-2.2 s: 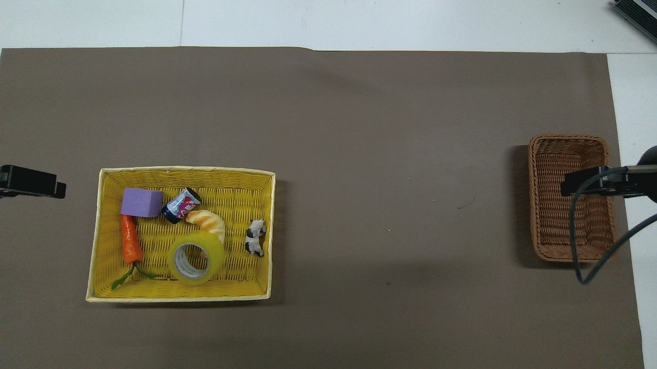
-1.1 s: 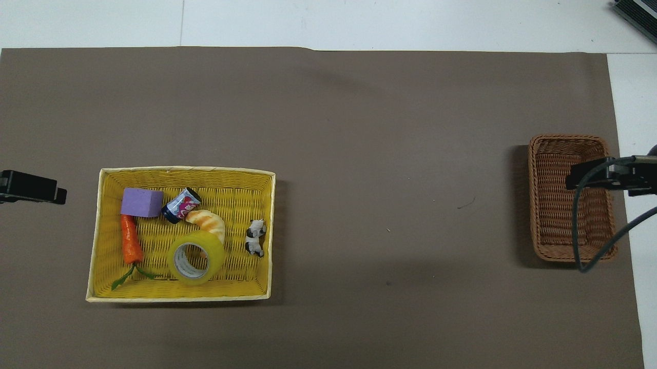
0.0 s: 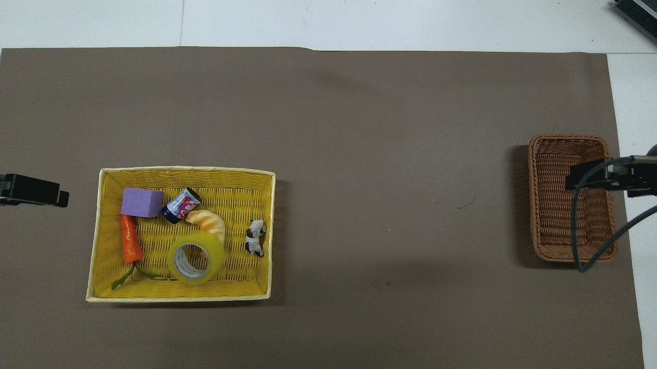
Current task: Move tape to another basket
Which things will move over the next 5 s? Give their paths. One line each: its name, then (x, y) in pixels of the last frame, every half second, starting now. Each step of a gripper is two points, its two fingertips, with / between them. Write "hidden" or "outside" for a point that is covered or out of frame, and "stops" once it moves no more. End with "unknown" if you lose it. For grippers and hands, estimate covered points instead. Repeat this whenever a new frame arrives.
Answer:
yellow tape roll: (196, 256) (196, 256) (196, 256) (196, 256) (196, 256) (191, 254) (179, 248) (172, 234) (243, 220) (294, 211) (321, 212)
robot's left gripper: (68, 203)/(11, 201) (102, 222)/(51, 215) (139, 233)/(96, 225) (169, 245)/(131, 235) (193, 252)/(163, 242) (191, 250)/(183, 247) (174, 247)/(165, 243) (158, 231)/(146, 230) (239, 224)/(228, 225) (285, 206)/(275, 211) (310, 219)/(299, 223)
robot's right gripper: (628, 190)/(570, 183) (628, 190)/(570, 183) (628, 190)/(570, 183) (628, 190)/(570, 183) (628, 190)/(570, 183) (628, 190)/(570, 183) (627, 191)/(571, 182) (580, 195)/(538, 182) (508, 196)/(473, 184) (467, 192)/(440, 177) (437, 191)/(406, 179)

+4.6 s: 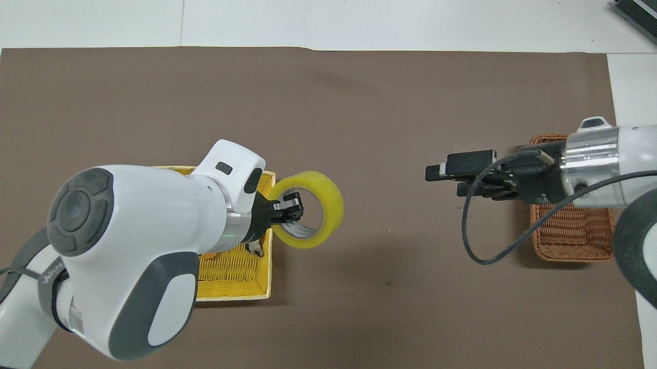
yellow tape roll: (305, 210) (326, 213) (341, 218) (347, 222) (358, 225) (359, 224) (364, 223) (369, 223) (372, 225) (384, 220) (459, 209)
robot's left gripper: (294, 212)/(283, 216) (315, 218)/(304, 222) (329, 224)/(318, 228) (340, 233)/(329, 237) (347, 230)/(336, 233) (349, 229)/(338, 233) (353, 227)/(342, 231) (364, 219)/(334, 231) (369, 217)/(324, 240) (337, 230)/(288, 258) (320, 234)/(271, 262)
robot's right gripper: (457, 190)/(428, 175) (432, 193)/(401, 182) (408, 213)/(375, 208) (407, 225)/(374, 223) (403, 230)/(369, 229) (400, 230)/(370, 230) (391, 230)/(373, 230) (384, 232)/(379, 232) (384, 230)/(384, 230) (387, 228)/(387, 228) (446, 215)/(446, 215)

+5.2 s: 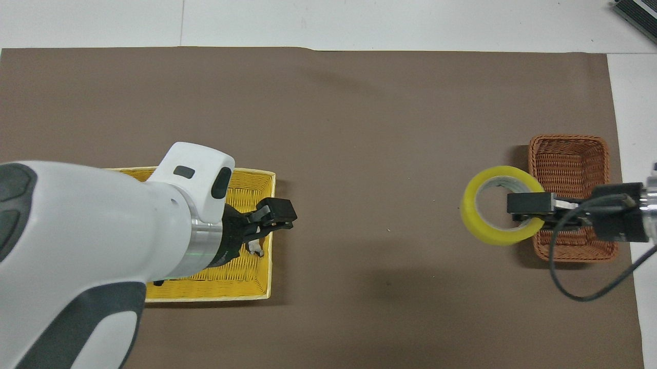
yellow tape roll: (503, 205) (572, 202) (603, 197) (582, 205) (576, 207) (572, 209) (572, 210) (573, 207) stops
robot's left gripper: (295, 224)/(246, 252) (180, 201)/(130, 220) (79, 194)/(25, 200) (53, 188)/outside (44, 166)/outside (38, 170)/outside (47, 169)/outside (44, 169)/outside (36, 173)/outside stops
robot's right gripper: (495, 214)/(495, 214) (591, 213)/(591, 213) (599, 201)/(599, 201) (583, 212)/(583, 212) (578, 213)/(578, 213) (571, 215)/(570, 214) (582, 216)/(566, 211) (603, 195)/(580, 192) (609, 172)/(578, 175) (598, 167)/(560, 167) (574, 178)/(531, 173)

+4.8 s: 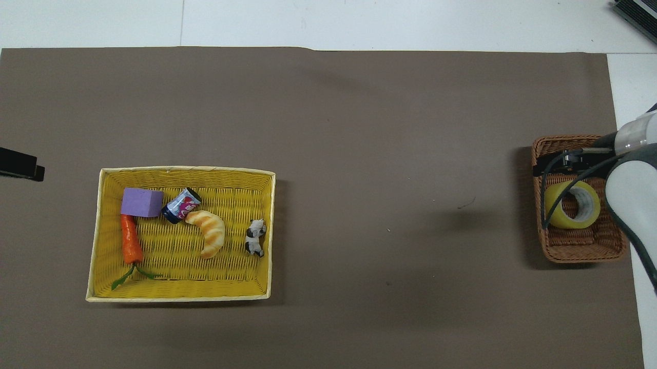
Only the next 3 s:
robot's right gripper: (578, 175)/(536, 172) (601, 181)/(553, 173) outside/(602, 175) (647, 195)/(587, 181) outside/(600, 188) outside/(602, 203) outside/(601, 204)

